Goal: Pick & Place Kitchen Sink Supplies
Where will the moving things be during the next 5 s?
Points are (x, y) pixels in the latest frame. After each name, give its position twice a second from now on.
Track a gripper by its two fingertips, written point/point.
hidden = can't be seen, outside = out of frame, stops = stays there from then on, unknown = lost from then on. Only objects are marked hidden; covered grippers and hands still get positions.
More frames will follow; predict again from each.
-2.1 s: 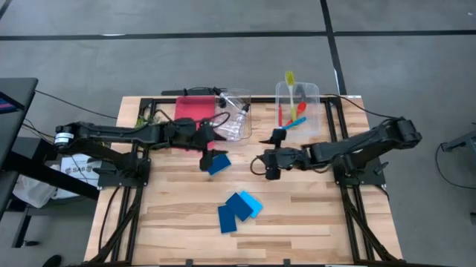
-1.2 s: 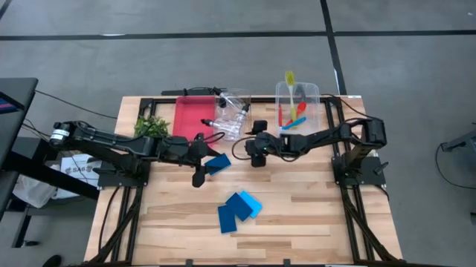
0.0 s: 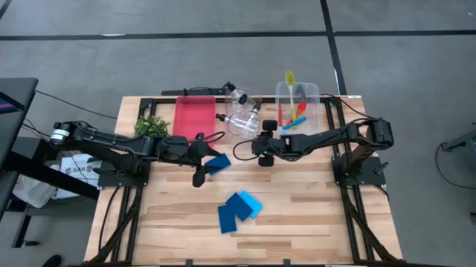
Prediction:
blue sponge: (218, 164) (218, 164) (218, 164) (218, 164) (218, 164) (218, 164) (218, 164) (219, 165) (215, 151) (208, 131) (201, 111)
robot's left gripper: (222, 155)/(223, 167) (222, 155)/(223, 167) (222, 155)/(223, 167) (222, 155)/(222, 167) (217, 160)/(218, 170) (213, 162)/(216, 171) (211, 163)/(214, 173) (210, 166)/(213, 173) (214, 173)/(214, 174) (214, 150)/(214, 151) (198, 117)/(199, 117)
robot's right gripper: (257, 138)/(258, 134) (255, 140)/(255, 136) (257, 144)/(258, 137) (259, 149)/(259, 138) (261, 157)/(262, 149) (273, 165)/(275, 159) (283, 162)/(286, 156) stops

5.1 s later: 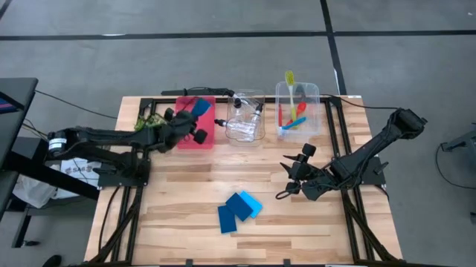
blue sponge: (200, 108) (200, 122) (199, 128) stops
blue sponge: (239, 207) (239, 207) (239, 207) (239, 207) (239, 207) (239, 207) (241, 208) (244, 211) (246, 214) (241, 190) (209, 139)
robot's left gripper: (197, 115)/(198, 116) (193, 121)/(199, 125) (209, 132)/(214, 141) (218, 172)/(215, 183) (225, 179)/(227, 187) (232, 193)/(233, 201) (229, 198)/(230, 206) (237, 203)/(239, 211) (238, 206)/(239, 210) (241, 201)/(241, 201) (195, 141)/(196, 141)
robot's right gripper: (281, 162)/(284, 156) (281, 162)/(284, 156) (281, 161)/(284, 155) (281, 161)/(284, 155) (279, 168)/(281, 161) (277, 183)/(279, 177) (274, 192)/(275, 186) stops

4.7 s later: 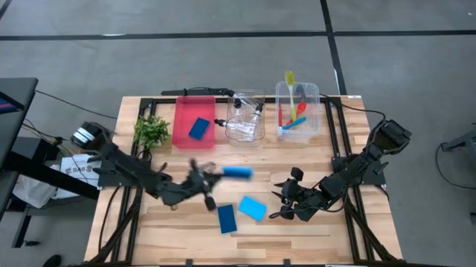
blue sponge: (237, 173) (190, 116) (204, 122) (206, 127) (208, 131) stops
blue sponge: (252, 208) (252, 208) (252, 208) (252, 208) (252, 208) (252, 208) (251, 206) (247, 201) (241, 199) (240, 194) (239, 192)
robot's left gripper: (228, 176)/(228, 177) (185, 126)/(186, 127) (194, 126)/(197, 127) (192, 125)/(197, 128) (208, 161)/(210, 165) (205, 184)/(205, 189) (206, 184)/(206, 189) (206, 184)/(206, 189) (209, 185)/(208, 190) (225, 189)/(225, 197) (229, 187)/(229, 196)
robot's right gripper: (273, 192)/(275, 186) (273, 193)/(274, 187) (272, 193)/(274, 187) (272, 193)/(274, 187) (270, 193)/(271, 187) (264, 204)/(265, 195) (254, 214)/(255, 202) (253, 202)/(253, 200) (246, 195)/(246, 195) (244, 188)/(244, 188) (245, 188)/(245, 188)

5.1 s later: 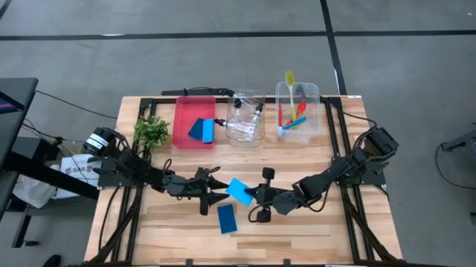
blue sponge: (239, 192) (239, 192) (240, 194) (240, 194) (233, 185) (218, 164) (205, 146) (198, 141) (192, 136) (188, 133) (188, 133)
robot's left gripper: (229, 187)/(229, 196) (229, 187)/(229, 196) (228, 185)/(229, 193) (232, 187)/(233, 196) (232, 189)/(233, 193) (230, 188)/(230, 188) (196, 143)/(196, 144) (196, 126)/(198, 127) (198, 132)/(203, 137) (205, 182)/(206, 190) (206, 183)/(207, 190)
robot's right gripper: (245, 188)/(245, 188) (245, 189)/(245, 189) (246, 191)/(246, 191) (245, 189)/(245, 189) (245, 190)/(245, 190) (246, 195)/(247, 187) (248, 198)/(249, 186) (248, 196)/(249, 187) (248, 198)/(249, 184) (232, 206)/(231, 193) (225, 217)/(223, 205)

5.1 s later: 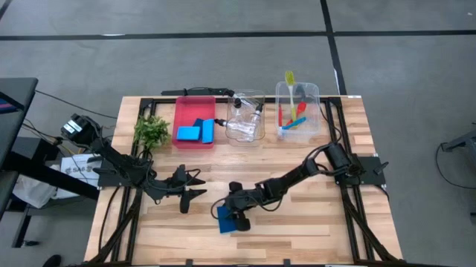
blue sponge: (227, 219) (227, 213) (222, 193) (217, 181) (214, 177) (216, 177) (201, 147) (189, 115) (188, 114) (196, 119) (192, 119)
robot's left gripper: (206, 183)/(207, 191) (206, 183)/(207, 191) (208, 178)/(209, 184) (210, 179)/(211, 185) (218, 180)/(220, 186) (219, 183)/(219, 183) (206, 154)/(206, 154) (192, 120)/(192, 120) (187, 119)/(188, 120) (189, 124)/(194, 126) (193, 120)/(196, 125)
robot's right gripper: (225, 215)/(224, 204) (225, 206)/(225, 205) (224, 182)/(224, 182) (221, 169)/(221, 169) (220, 167)/(220, 166) (221, 175)/(222, 172) (233, 185)/(236, 171) (251, 193)/(253, 182) (257, 187)/(259, 177) (259, 186)/(260, 179) (260, 184)/(261, 178)

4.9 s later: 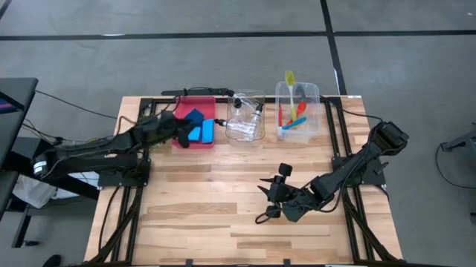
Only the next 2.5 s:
robot's left gripper: (193, 120)/(197, 124) (191, 147)/(191, 154) (183, 152)/(182, 160) stops
robot's right gripper: (260, 184)/(262, 178) (260, 181)/(262, 175) (263, 192)/(264, 185) (290, 188)/(288, 182) (303, 183)/(301, 177) (302, 173)/(300, 167)

